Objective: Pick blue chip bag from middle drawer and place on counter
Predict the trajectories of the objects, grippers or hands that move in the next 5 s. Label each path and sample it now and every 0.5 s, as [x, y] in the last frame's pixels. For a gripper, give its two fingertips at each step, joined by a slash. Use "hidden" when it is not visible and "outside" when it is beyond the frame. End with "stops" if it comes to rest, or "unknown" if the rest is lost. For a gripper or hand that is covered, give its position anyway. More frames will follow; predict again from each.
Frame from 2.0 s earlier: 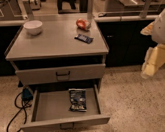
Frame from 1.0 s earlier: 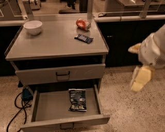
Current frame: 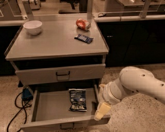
robot gripper: [96, 119]/[100, 86] [94, 114]/[99, 82] [91, 109]/[95, 78] [87, 104]/[91, 76] [79, 106]/[83, 80] [71, 109]/[76, 85] [71, 112]/[76, 88] [70, 110]/[77, 88] [71, 110]/[78, 88] [72, 110]/[80, 90] [74, 111]/[82, 91]

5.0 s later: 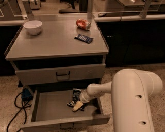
blue chip bag: [78, 100] [78, 100] [78, 100] [78, 100] [78, 101] [78, 97] [79, 92] [81, 94] [83, 96] [86, 94] [87, 83]
robot gripper: [74, 111]/[82, 91] [74, 109]/[81, 94] [75, 106]/[79, 97] [75, 105]/[78, 99] [75, 104]/[78, 99] [76, 99]/[78, 95] [76, 94]/[78, 90] [79, 96]/[81, 92] [81, 98]/[83, 94] [83, 96]/[86, 91] [85, 85]/[87, 81]

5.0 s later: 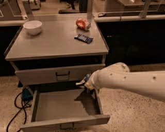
blue chip bag: [87, 83] [95, 77] [97, 75] [87, 64] [79, 50] [76, 48] [69, 40] [70, 33] [70, 34] [79, 30] [80, 31]
robot gripper: [85, 85]/[87, 81] [92, 79]/[94, 75] [94, 77]/[97, 73] [85, 67]/[88, 62] [76, 53]/[79, 48] [73, 50]/[77, 46] [67, 42]/[70, 38] [68, 36]/[71, 31] [68, 37]/[71, 32] [77, 32]/[80, 28] [79, 34]/[81, 29]

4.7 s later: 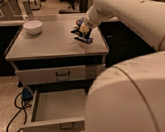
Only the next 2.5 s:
blue chip bag: [82, 29] [80, 33] [77, 37] stops
robot gripper: [80, 31]/[83, 27] [78, 35]/[81, 30] [75, 39]/[78, 34] [75, 39]/[79, 34] [74, 43]/[80, 30] [73, 48]/[81, 27]

